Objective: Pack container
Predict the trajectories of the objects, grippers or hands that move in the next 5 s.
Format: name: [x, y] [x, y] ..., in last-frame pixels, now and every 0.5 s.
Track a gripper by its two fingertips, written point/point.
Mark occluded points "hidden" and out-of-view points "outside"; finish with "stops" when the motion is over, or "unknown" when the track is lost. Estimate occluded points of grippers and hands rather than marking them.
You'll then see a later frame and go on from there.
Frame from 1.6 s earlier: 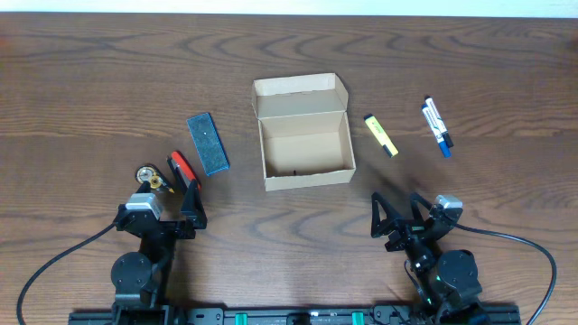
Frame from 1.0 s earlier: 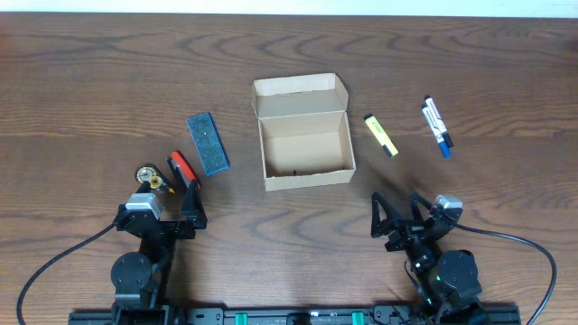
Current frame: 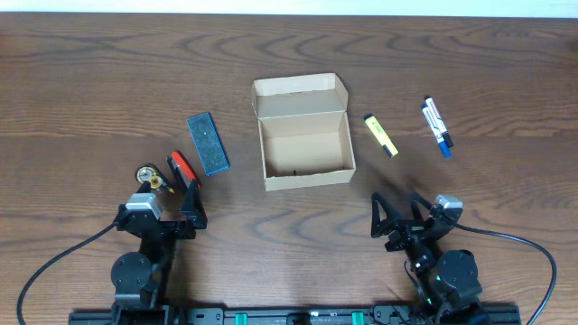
blue whiteboard eraser: [208, 144] [208, 144] [208, 144] [208, 144] [208, 144] [208, 144] [208, 144] hidden hidden hidden [268, 83]
robot's left gripper: [150, 183]/[194, 182] [150, 183]/[194, 182] [156, 182]/[199, 183] [162, 174]/[207, 178] [175, 147]/[216, 147] [178, 134]/[217, 130] [186, 140]/[225, 135] [189, 150]/[226, 144] [192, 152]/[220, 147] [194, 139]/[214, 136] [224, 81]/[247, 88]

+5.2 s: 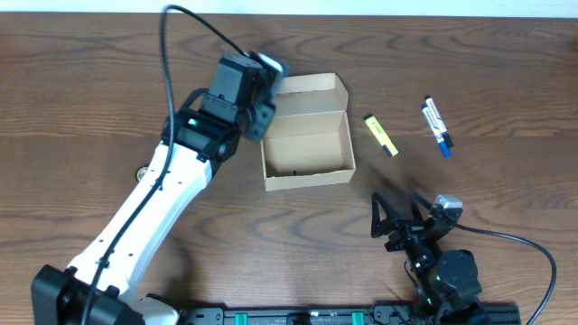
blue whiteboard eraser: [268, 83] [310, 127] [309, 146] [306, 160] [303, 168] stops
robot's left gripper: [249, 99]/[268, 112] [291, 125]/[301, 146] [294, 140]/[300, 159] [293, 144]/[298, 166] [290, 140]/[300, 169] [260, 79]/[292, 109] [159, 101]/[205, 106] [156, 161]/[196, 148] [168, 178]/[202, 159] [176, 178]/[202, 161] [183, 172]/[193, 166]

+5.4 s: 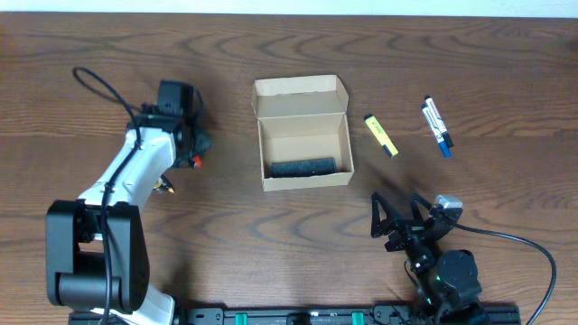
red and black stapler: [185, 150] [261, 118] hidden hidden hidden hidden [290, 146] stops
robot's left gripper: [184, 149]/[192, 144] [265, 101]/[274, 107] [299, 118]/[300, 129] [292, 135]/[291, 144] [290, 129]/[290, 149] [287, 102]/[294, 129] [183, 94]/[229, 119] [152, 120]/[203, 122] [129, 173]/[165, 143] [137, 191]/[163, 159] [141, 192]/[170, 163]

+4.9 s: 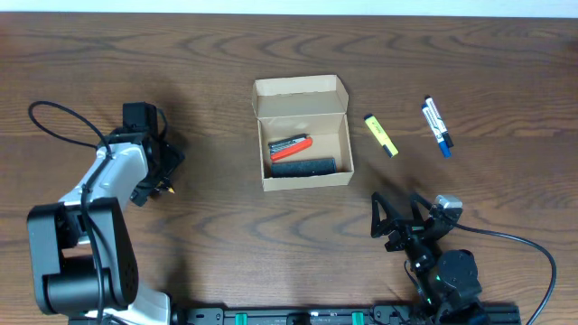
correction tape dispenser: [154, 178] [154, 177] [154, 177] [154, 135] hidden hidden [302, 154] stops
robot's left gripper: [141, 191]/[170, 162] [146, 186]/[166, 166] [151, 184]/[164, 174] [163, 122]/[178, 116] [270, 105]/[285, 115] [291, 129]/[298, 147] [291, 132]/[295, 147] [242, 104]/[263, 120] [193, 153]/[217, 167] [178, 152]/[226, 181] [178, 152]/[226, 181]

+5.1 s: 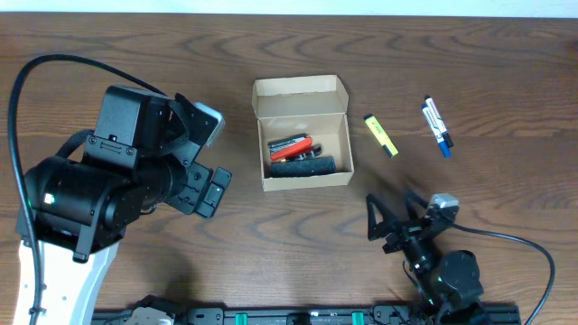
yellow highlighter: [381, 135] [381, 135] [381, 135] [381, 135] [382, 135] [384, 135] [387, 134] [367, 127] [334, 122] [335, 136] [337, 144]
robot's right gripper: [368, 197]/[403, 193] [370, 174]/[416, 166] [380, 109]/[426, 95] [373, 119]/[407, 105] [370, 130]/[399, 116] [376, 131]/[389, 124] [380, 130]/[386, 128] [380, 75]/[387, 73] [327, 115]/[334, 115] [334, 136]/[341, 136] [327, 135]/[346, 136]

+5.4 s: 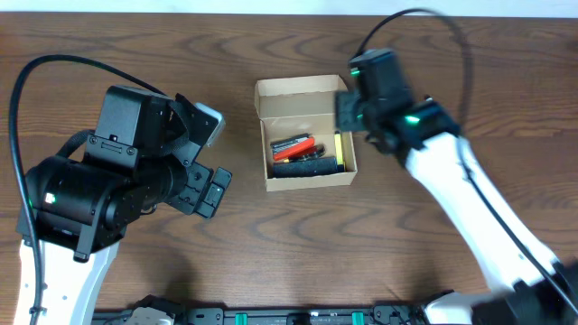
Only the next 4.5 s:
robot's right gripper: [342, 99]/[369, 98] [421, 96]/[448, 94] [423, 120]/[446, 115] [424, 123]/[451, 117] [416, 130]/[441, 124] [414, 131]/[438, 126] [417, 125]/[448, 120] [441, 120]/[472, 116] [439, 123]/[467, 117] [432, 122]/[458, 116]

